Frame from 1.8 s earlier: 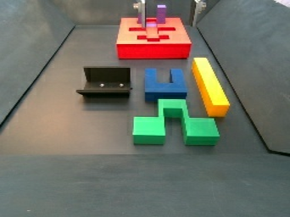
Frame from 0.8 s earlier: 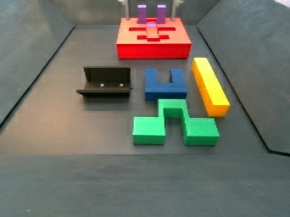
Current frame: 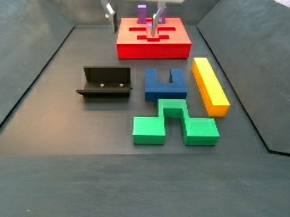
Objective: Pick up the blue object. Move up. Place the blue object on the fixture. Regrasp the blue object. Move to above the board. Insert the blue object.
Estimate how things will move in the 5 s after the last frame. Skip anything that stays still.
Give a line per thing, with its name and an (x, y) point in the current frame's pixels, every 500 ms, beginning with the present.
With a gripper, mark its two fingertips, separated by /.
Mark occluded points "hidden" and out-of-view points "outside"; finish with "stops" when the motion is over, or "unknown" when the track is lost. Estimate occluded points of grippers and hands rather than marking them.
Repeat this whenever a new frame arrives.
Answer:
gripper: (115, 31)/(150, 35) (123, 49)/(156, 52) (128, 58)/(159, 60) (134, 63)/(165, 64) (136, 68)/(167, 68) (138, 71)/(168, 71) (138, 71)/(168, 71) (137, 72)/(166, 72) (135, 74)/(164, 74) (141, 75)/(170, 75) (140, 73)/(169, 74)

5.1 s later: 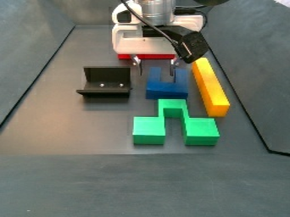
blue U-shaped block: (167, 85) (167, 85) (169, 85) (170, 86) (171, 87) (172, 81) (172, 70) (164, 63) (149, 52) (132, 43) (119, 37)
gripper: (140, 73)/(169, 74) (140, 74)/(169, 75) (148, 74)/(161, 75) (148, 75)/(162, 76) (149, 77)/(162, 77) (149, 74)/(162, 74) (149, 60)/(163, 61) (142, 48)/(157, 50) (128, 34)/(143, 37) (109, 24)/(125, 27) (92, 17)/(108, 20)

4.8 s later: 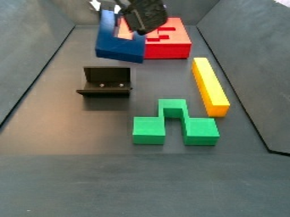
blue U-shaped block: (121, 38) (116, 36) (110, 33) (106, 33) (105, 39) (104, 44) (103, 49) (101, 57) (101, 64) (103, 67) (104, 68)
gripper: (98, 19)/(114, 22) (83, 15)/(100, 18) (80, 13)/(98, 16) (81, 13)/(98, 15) (75, 18)/(93, 20) (79, 26)/(96, 27) (77, 31)/(94, 31) (76, 41)/(92, 41) (75, 49)/(91, 49) (79, 51)/(95, 51) (82, 53)/(96, 53)

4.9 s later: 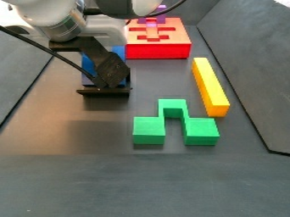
gripper: (81, 52)/(96, 52) (83, 57)/(97, 58) (73, 55)/(106, 56) (64, 43)/(100, 43) (61, 47)/(97, 40) (60, 50)/(96, 40) (60, 50)/(98, 39) (63, 43)/(101, 36) (67, 35)/(103, 31) (61, 32)/(97, 30) (52, 36)/(88, 35)

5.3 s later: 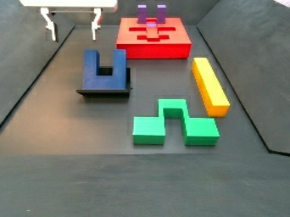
blue U-shaped block: (105, 71) (105, 71) (105, 71) (105, 71) (105, 71) (106, 71) (107, 71) (109, 70) (110, 69) (110, 68) (104, 36)
gripper: (56, 40)/(92, 40) (61, 46)/(97, 46) (67, 51)/(102, 52) (73, 54)/(108, 56) (76, 55)/(110, 57) (78, 57)/(111, 60) (77, 57)/(110, 59) (87, 57)/(102, 58) (88, 55)/(103, 56) (89, 55)/(104, 56) (80, 19)/(97, 20)

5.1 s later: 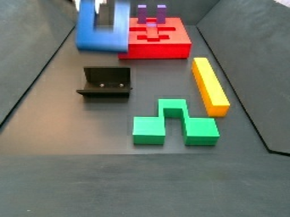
blue U-shaped block: (103, 28) hidden hidden hidden hidden hidden hidden (144, 2) (149, 10) (151, 17) (150, 17)
gripper: (77, 6)/(95, 7) outside outside outside outside outside outside outside outside (130, 4)/(143, 5) (131, 6)/(144, 6)

